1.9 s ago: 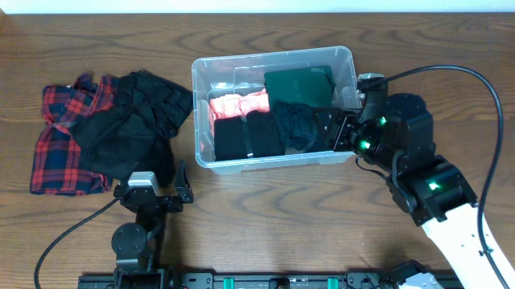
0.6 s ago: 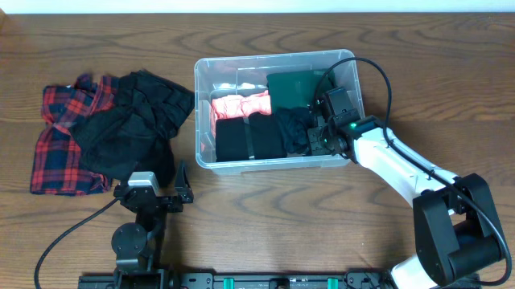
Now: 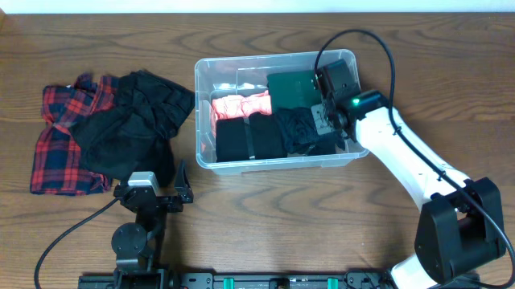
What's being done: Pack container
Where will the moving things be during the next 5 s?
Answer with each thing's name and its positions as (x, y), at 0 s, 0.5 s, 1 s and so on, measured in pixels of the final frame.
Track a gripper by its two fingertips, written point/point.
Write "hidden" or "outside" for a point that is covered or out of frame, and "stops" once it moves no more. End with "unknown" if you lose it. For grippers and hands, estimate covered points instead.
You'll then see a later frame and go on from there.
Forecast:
robot's left gripper: (140, 163)/(182, 162) (140, 163)/(182, 162) (140, 163)/(182, 162) (140, 163)/(182, 162) (140, 163)/(182, 162) (140, 163)/(182, 162) (140, 163)/(182, 162) (141, 163)/(182, 162) (129, 145)/(175, 144) (120, 109)/(169, 104) (84, 160)/(101, 119)
robot's right gripper: (327, 113)/(331, 112) (288, 116)/(290, 115) (291, 130)/(291, 130) (314, 123)/(314, 123) (296, 130)/(297, 129) (289, 129)/(310, 121) (354, 80)/(399, 81) (453, 87)/(495, 111) (464, 90)/(505, 116) stops

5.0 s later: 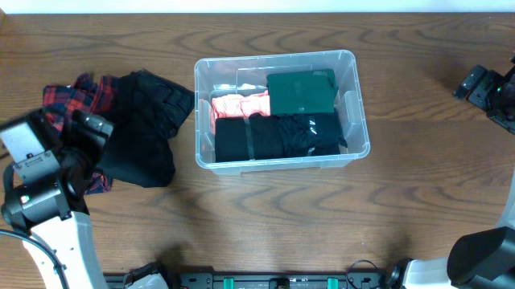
black buttoned garment: (134, 127) (134, 127) (134, 127) (135, 125) (140, 117) (114, 92) (156, 79) (239, 103) (248, 88) (251, 72) (260, 66)
robot's left gripper: (84, 160)/(101, 119) (99, 187)/(105, 149) (111, 188)/(118, 153) (117, 159)/(119, 148) (121, 131)/(121, 130) (110, 97)/(110, 97) (145, 100)/(145, 101) (214, 103)/(214, 104) (213, 72)/(213, 72) (237, 68)/(237, 68) (232, 50)/(233, 49)

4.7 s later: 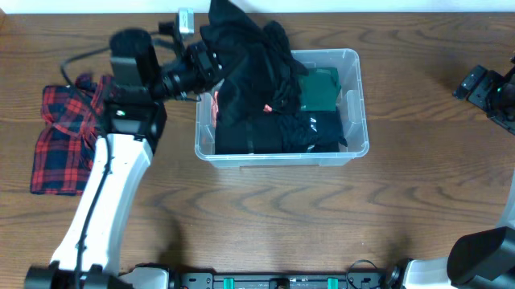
black buttoned garment: (253, 65) (266, 67) (281, 70) (297, 80) (310, 89) (316, 88) (303, 96) (285, 101) (279, 105) stops
robot's left gripper: (242, 50)/(243, 49) (239, 54)/(240, 54) (287, 60)/(288, 59) (317, 54)/(318, 53) (322, 67)/(323, 67) (329, 63)/(330, 63) (289, 81)/(314, 70) (257, 84)/(292, 70) (224, 86)/(266, 83) (232, 78)/(254, 79) (253, 101)/(256, 102)

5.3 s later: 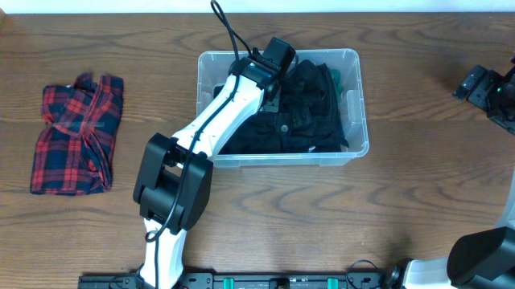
red plaid shirt: (77, 136) (77, 136) (77, 136) (77, 136) (77, 136) (77, 136) (78, 136) (83, 129) (92, 112) (119, 96) (149, 80)
robot's left gripper: (253, 101)/(256, 101) (174, 74)/(214, 67) (74, 122)/(96, 88) (71, 178)/(70, 143) (48, 196)/(49, 157) (39, 205)/(37, 165) (47, 207)/(46, 170) (56, 179)/(61, 146) (73, 140)/(73, 139) (62, 91)/(62, 90) (102, 51)/(102, 51)

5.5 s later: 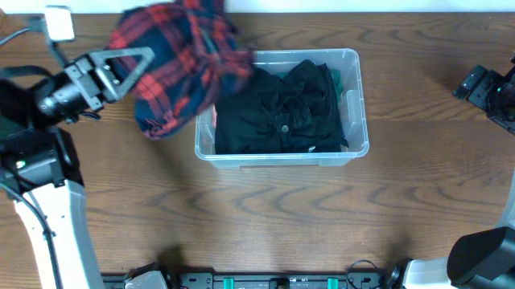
red plaid shirt: (180, 64) (242, 74) (281, 70) (301, 68) (300, 77) (292, 81) (283, 87) stops
robot's left gripper: (158, 54)/(158, 54) (224, 60)/(224, 60) (268, 52)/(268, 52) (282, 47)/(282, 47) (286, 54)/(289, 51) (258, 48)/(262, 40) (211, 49)/(214, 37) (209, 80)/(228, 72) (226, 57)/(249, 62) (262, 72)/(283, 81) (279, 94)/(297, 105)

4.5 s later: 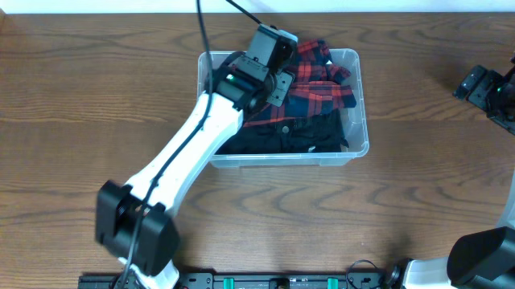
robot's left gripper: (262, 72)/(283, 81) (279, 94)/(297, 105) (278, 93)/(296, 104) (244, 73)/(268, 83) (211, 77)/(257, 96) (163, 105)/(218, 124) (94, 118)/(156, 120) (143, 145)/(190, 153) (159, 161)/(200, 168) stops

